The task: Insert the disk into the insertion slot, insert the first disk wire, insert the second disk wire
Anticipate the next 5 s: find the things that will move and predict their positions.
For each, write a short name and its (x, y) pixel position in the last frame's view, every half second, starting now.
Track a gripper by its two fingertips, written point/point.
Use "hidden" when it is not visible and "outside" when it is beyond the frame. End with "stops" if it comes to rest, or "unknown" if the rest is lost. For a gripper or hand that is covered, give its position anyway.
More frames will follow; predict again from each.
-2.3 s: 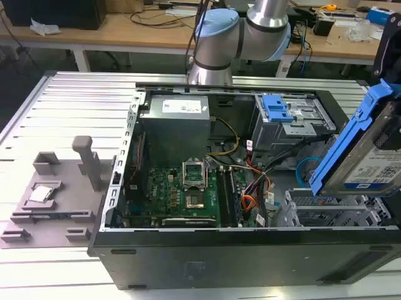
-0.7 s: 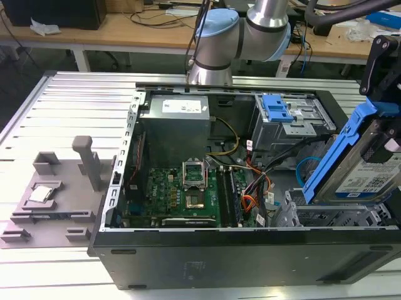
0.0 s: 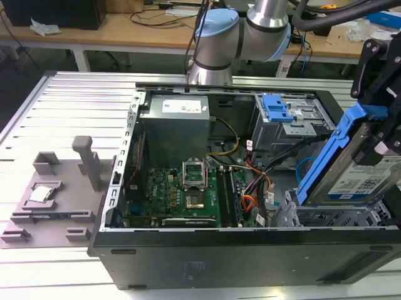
hard disk in blue caddy: (354, 157) (347, 155) (341, 152) (341, 151) (344, 154) (346, 155) (346, 159) (343, 163) (341, 167) (339, 171) (337, 175)
gripper: (355, 141)/(366, 158) (341, 141)/(351, 159) (336, 137)/(346, 154) (333, 135)/(342, 151) (337, 137)/(347, 153) (341, 140)/(351, 156) (338, 144)/(348, 160) (336, 148)/(346, 163) (333, 152)/(342, 168) (329, 158)/(338, 173) (326, 162)/(335, 177)

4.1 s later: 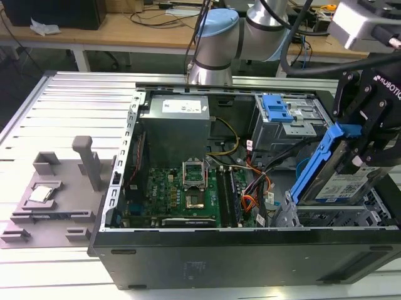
hard disk in blue caddy: (340, 168) (338, 172) (336, 176) (334, 179) (316, 214) stops
gripper: (332, 153)/(342, 169) (328, 159)/(337, 174) (326, 162)/(334, 178) (325, 163)/(334, 179) (324, 161)/(335, 181) (326, 164)/(333, 178) (329, 171)/(329, 171) (329, 171)/(329, 171) (334, 171)/(334, 171) (343, 172)/(343, 172) (347, 174)/(348, 174)

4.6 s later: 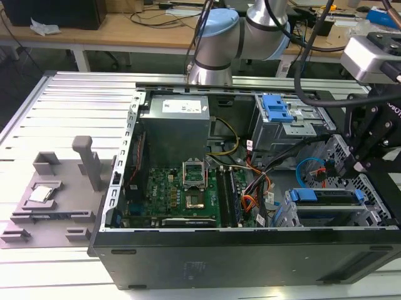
gripper: (343, 172)/(344, 172) (348, 174)/(348, 174) (349, 174)/(349, 174) (349, 174)/(349, 174) (349, 174)/(349, 174) (345, 168)/(353, 181) (342, 162)/(351, 176) (335, 163)/(342, 177) (333, 165)/(340, 179) (335, 169)/(338, 175) (335, 170)/(337, 174)

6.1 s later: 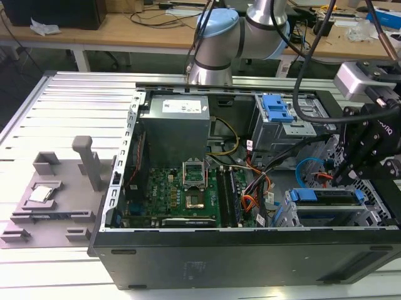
gripper: (339, 176)/(341, 180) (340, 182)/(342, 186) (340, 183)/(342, 187) (339, 184)/(341, 188) (340, 185)/(342, 189) (341, 185)/(343, 189) (340, 187)/(342, 191) (340, 187)/(342, 192) (340, 184)/(345, 192) (345, 175)/(349, 183) (351, 170)/(352, 170)

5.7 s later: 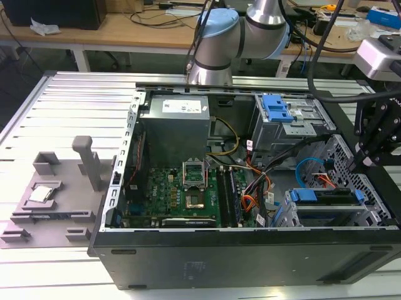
gripper: (353, 168)/(353, 168) (353, 168)/(353, 168) (353, 168)/(354, 168) (349, 162)/(355, 173) (327, 154)/(333, 164) (322, 155)/(328, 165) (319, 156)/(325, 167) (321, 160)/(323, 163) (322, 162)/(324, 166) (326, 175)/(328, 179) (325, 180)/(327, 183)

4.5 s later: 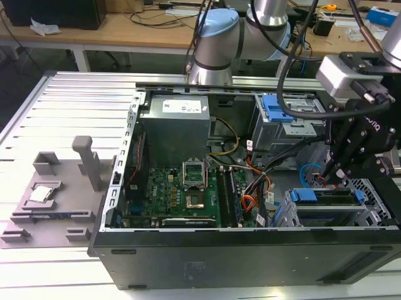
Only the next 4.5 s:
gripper: (326, 175)/(328, 179) (325, 180)/(327, 183) (325, 184)/(327, 187) (326, 185)/(328, 188) (326, 186)/(328, 189) (326, 187)/(328, 191) (325, 190)/(327, 193) (324, 188)/(328, 195) (329, 181)/(333, 188) (335, 177)/(337, 179)

